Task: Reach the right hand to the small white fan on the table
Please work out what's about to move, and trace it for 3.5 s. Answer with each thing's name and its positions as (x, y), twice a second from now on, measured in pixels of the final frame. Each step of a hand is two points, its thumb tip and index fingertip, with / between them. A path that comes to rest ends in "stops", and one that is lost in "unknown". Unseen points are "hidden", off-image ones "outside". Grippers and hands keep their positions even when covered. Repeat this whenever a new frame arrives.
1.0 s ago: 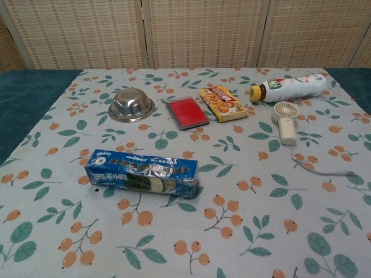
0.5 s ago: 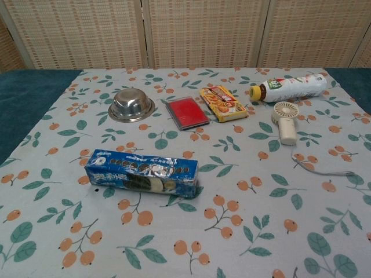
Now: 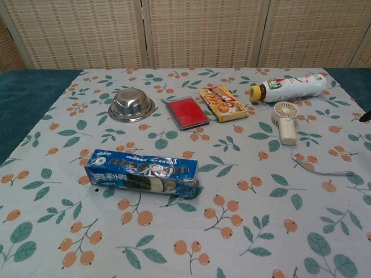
five-fingered robot hand: (370, 139)/(360, 120) (332, 134)/(311, 120) (313, 130)/(289, 117) (310, 129)/(288, 116) (310, 130)/(288, 118) (310, 131)/(289, 118) (311, 134)/(290, 119) (314, 134)/(293, 120)

